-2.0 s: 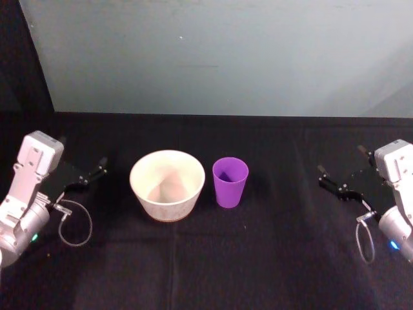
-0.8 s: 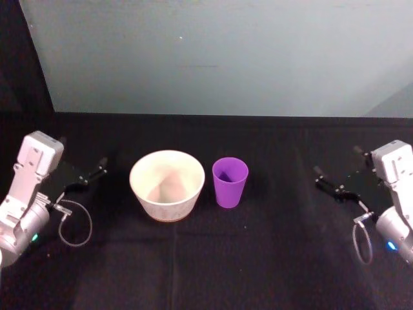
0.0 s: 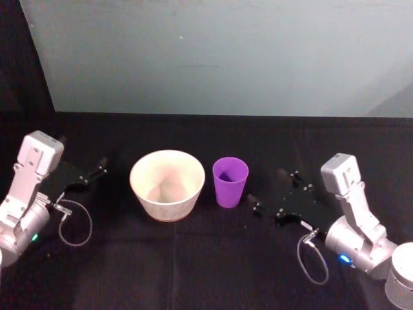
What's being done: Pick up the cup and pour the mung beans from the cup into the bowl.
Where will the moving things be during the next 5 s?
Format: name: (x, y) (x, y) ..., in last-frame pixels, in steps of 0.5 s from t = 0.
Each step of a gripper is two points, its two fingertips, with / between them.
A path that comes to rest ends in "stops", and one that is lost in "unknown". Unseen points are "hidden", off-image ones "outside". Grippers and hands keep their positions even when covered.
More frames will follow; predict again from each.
purple plastic cup: (230, 181) (229, 181) (228, 180) (230, 174) (233, 164) (246, 155) (259, 145) stops
robot's right gripper: (249, 196)/(278, 171) (226, 198)/(253, 173) (210, 191)/(236, 167) (208, 190)/(233, 169) (218, 169)/(239, 152) (235, 152)/(258, 137) (242, 148)/(266, 134) stops

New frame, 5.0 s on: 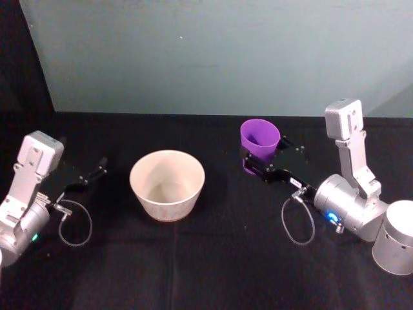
purple plastic cup: (259, 145) (259, 145) (259, 145) (259, 145) (259, 145) (259, 145) (247, 143) (222, 144) (202, 147) (194, 149) (191, 150)
green mung beans: hidden hidden hidden hidden hidden hidden (245, 151) (225, 150) (210, 152) hidden hidden
robot's right gripper: (242, 148)/(265, 134) (242, 148)/(265, 134) (242, 148)/(265, 134) (242, 148)/(265, 134) (242, 148)/(265, 134) (242, 148)/(265, 134) (232, 147)/(255, 130) (206, 152)/(227, 130) (189, 159)/(205, 131) (184, 163)/(193, 133) (183, 161)/(188, 131)

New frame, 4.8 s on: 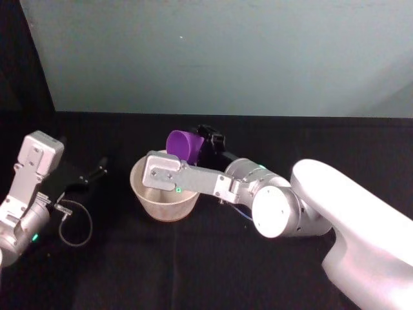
green mung beans: hidden hidden hidden hidden (187, 157) (185, 158) (183, 160) (182, 161) (175, 167) (172, 176) (170, 185)
robot's right gripper: (183, 161)/(189, 131) (185, 159)/(189, 129) (184, 161)/(185, 132) (185, 164)/(182, 134) (185, 163)/(181, 134) (184, 164)/(179, 136) (185, 165)/(179, 137) (186, 164)/(178, 136) (184, 164)/(175, 136) (185, 166)/(173, 139) (187, 166)/(174, 140)

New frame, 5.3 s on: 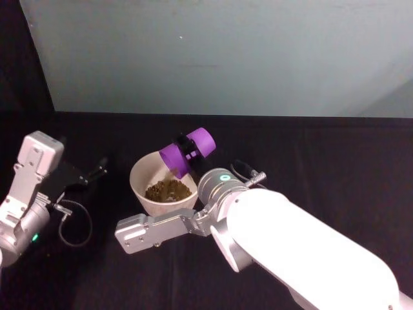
purple plastic cup: (187, 152) (187, 152) (187, 152) (196, 147) (212, 145) (227, 146) (235, 152) (238, 157) (237, 162) (238, 170) (240, 173)
robot's right gripper: (187, 166)/(173, 141) (187, 166)/(174, 141) (187, 166)/(174, 140) (190, 159)/(187, 130) (202, 158)/(208, 128) (216, 158)/(231, 129) (222, 163)/(244, 140) (226, 163)/(251, 148) (219, 165)/(241, 150) (223, 174)/(245, 160) (222, 176)/(251, 158)

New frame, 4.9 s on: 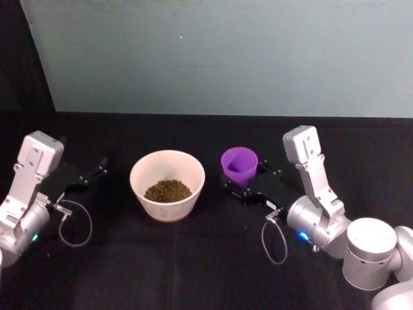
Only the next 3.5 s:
robot's right gripper: (222, 175)/(248, 159) (222, 169)/(255, 149) (230, 145)/(265, 125) (266, 122)/(307, 108) (282, 142)/(321, 131) (281, 149)/(320, 138) stops

